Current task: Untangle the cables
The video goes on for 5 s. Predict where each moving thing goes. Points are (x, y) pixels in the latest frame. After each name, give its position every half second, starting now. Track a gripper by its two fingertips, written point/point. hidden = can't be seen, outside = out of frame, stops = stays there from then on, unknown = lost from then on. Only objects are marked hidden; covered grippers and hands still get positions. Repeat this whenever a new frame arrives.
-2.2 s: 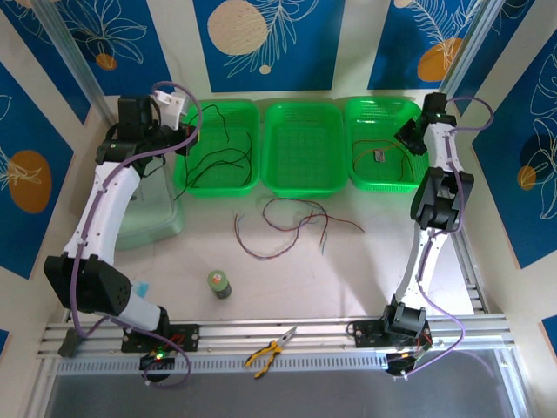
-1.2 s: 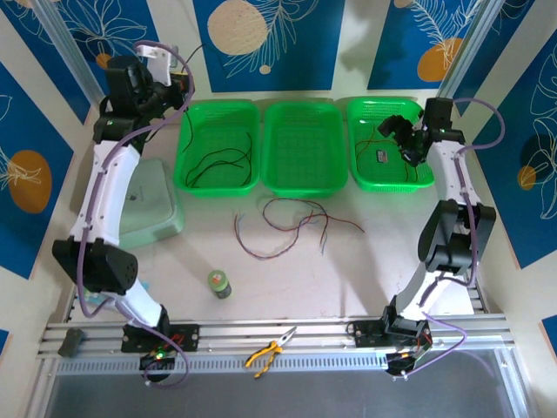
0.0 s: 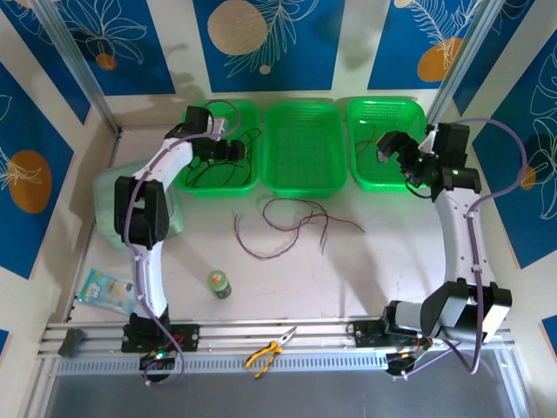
robot's left gripper: (219, 155)/(241, 154) (218, 150)/(239, 150) (229, 138)/(244, 139) (243, 146)/(255, 145) (255, 146)/(262, 147) (255, 150)/(261, 151) (258, 152)/(258, 152) (251, 153)/(252, 153) (226, 157)/(227, 157) (244, 163)/(244, 163) (232, 157)/(247, 158)
robot's right gripper: (383, 145)/(403, 165) (380, 147)/(400, 167) (381, 147)/(400, 167) (380, 148)/(401, 168) (385, 147)/(405, 167) (386, 147)/(405, 167) (388, 147)/(408, 168) (391, 147)/(411, 168) (390, 150)/(411, 170) (391, 151)/(411, 171) (363, 165)/(388, 179)

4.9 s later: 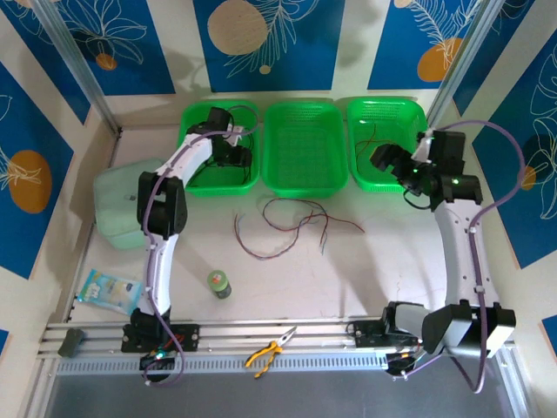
red wire: (293, 236) (293, 236) (293, 236) (293, 236) (293, 236) (293, 236) (293, 236) (293, 236) (293, 234) (283, 218) (292, 181)
blue wire: (275, 239) (275, 239) (275, 239) (275, 239) (275, 239) (275, 239) (275, 239) (275, 239) (275, 238) (278, 226) (287, 187)
robot's left gripper: (234, 163)/(248, 163) (212, 138)/(231, 139) (192, 176)/(212, 175) (184, 190)/(203, 187) (185, 193)/(203, 189) (185, 193)/(203, 189) (185, 193)/(204, 189) (185, 193)/(204, 189) (181, 187)/(200, 184) (169, 130)/(190, 131) (208, 125)/(222, 142)
robot's right gripper: (377, 158)/(401, 174) (305, 220)/(330, 217) (264, 264)/(274, 253) (255, 266)/(261, 255) (257, 264)/(263, 253) (255, 251)/(262, 240) (257, 256)/(262, 247) (257, 255)/(258, 252) (258, 255)/(258, 255) (268, 219)/(268, 219) (295, 175)/(295, 175)

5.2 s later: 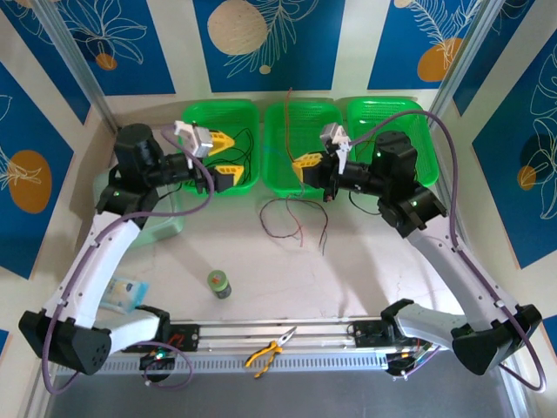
red wire: (295, 166) (300, 164) (304, 162) (322, 143) (372, 112) (398, 102) (427, 101) (455, 99) (448, 77) (450, 73) (441, 81)
blue wire: (290, 172) (293, 173) (296, 174) (286, 158) (248, 133) (217, 121) (186, 114) (158, 109) (150, 106) (158, 110) (165, 111)
robot's left gripper: (232, 142)/(242, 166) (252, 143)/(259, 173) (272, 165)/(272, 166) (258, 150)/(258, 151) (206, 128)/(206, 129) (173, 123)/(174, 124) (149, 119)/(149, 120) (146, 110)/(147, 110) (149, 100)/(150, 100) (158, 104)/(159, 104) (165, 106)/(166, 106)
robot's right gripper: (294, 165)/(294, 164) (291, 168)/(291, 168) (290, 170)/(290, 170) (332, 143)/(332, 143) (400, 112)/(400, 112) (448, 104)/(449, 104) (464, 97)/(464, 97) (468, 86)/(469, 86) (446, 59)/(447, 59) (468, 45)/(468, 45) (450, 53)/(450, 53)

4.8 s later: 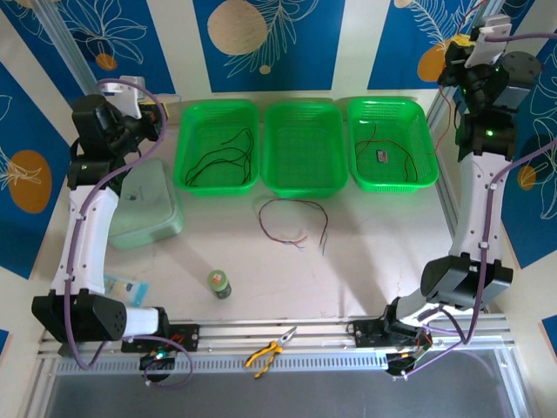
red wire: (451, 71) (423, 108) (399, 151) (389, 165) (388, 162) (387, 159) stops
blue wire: (164, 111) (168, 112) (206, 119) (266, 126) (286, 126) (300, 130) (312, 131) (312, 118) (310, 124) (308, 142) (305, 156)
robot's left gripper: (164, 105)/(164, 105) (165, 106)/(166, 106) (197, 106)/(198, 106) (250, 107)/(251, 108) (280, 107)/(281, 108) (308, 116)/(309, 116) (319, 98)/(319, 99) (310, 57)/(310, 58) (314, 98)/(314, 98) (302, 129)/(315, 139) (295, 140)/(314, 153)
robot's right gripper: (459, 39)/(460, 39) (434, 76)/(434, 76) (396, 129)/(396, 129) (394, 156)/(396, 157) (381, 164)/(398, 176) (380, 146)/(400, 157) (392, 143)/(411, 156) (394, 148)/(413, 160) (398, 149)/(416, 162) (397, 149)/(415, 162) (387, 153)/(403, 163)

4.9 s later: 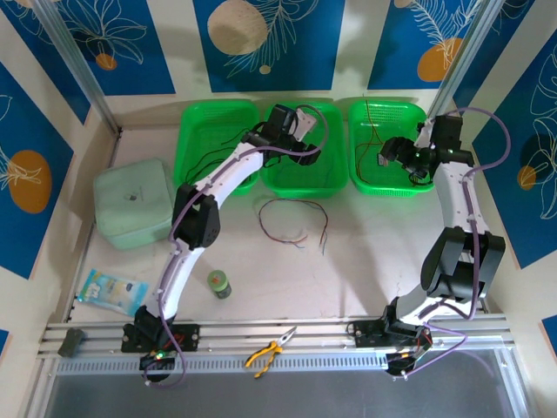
robot's left gripper: (297, 140)/(315, 153) (289, 123)/(309, 137) (288, 137)/(306, 151) (287, 143)/(305, 157) (287, 143)/(305, 156) (286, 140)/(304, 154) (284, 139)/(303, 152) (282, 140)/(301, 154) (264, 158)/(285, 171) (262, 196)/(282, 207) (268, 215)/(287, 225)
robot's right gripper: (387, 152)/(405, 163) (391, 143)/(398, 148) (392, 152)/(398, 153) (399, 157)/(405, 158) (400, 161)/(401, 161) (394, 165)/(394, 165) (394, 167)/(395, 167) (392, 156)/(404, 157) (359, 168)/(370, 168) (338, 236)/(346, 238) (328, 239)/(333, 240)

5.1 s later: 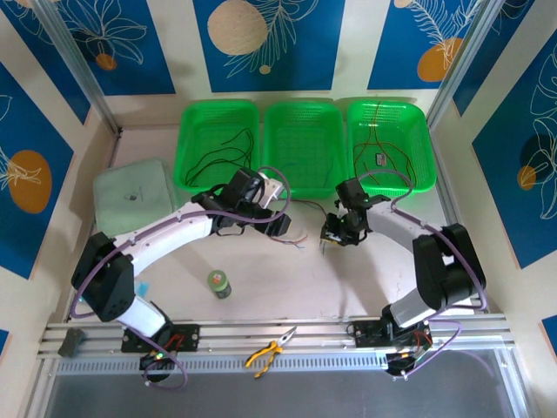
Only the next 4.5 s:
twisted red, blue and black wire bundle: (294, 222) (294, 222) (294, 222) (294, 223) (294, 223) (307, 218) (320, 213) (321, 211) (313, 210) (309, 210)
robot's left gripper: (268, 214)/(287, 225) (267, 213)/(287, 223) (268, 211)/(288, 221) (267, 209)/(287, 219) (269, 207)/(289, 219) (283, 202)/(298, 214) (300, 174)/(302, 186) (311, 171)/(308, 178) (313, 176)/(311, 183) (313, 179)/(312, 185)
robot's right gripper: (326, 238)/(331, 240) (319, 239)/(324, 240) (320, 241)/(324, 243) (322, 242)/(323, 242) (324, 236)/(324, 236) (329, 221)/(329, 221) (332, 177)/(332, 178) (330, 168)/(330, 168) (320, 164)/(321, 164) (314, 164)/(314, 164)

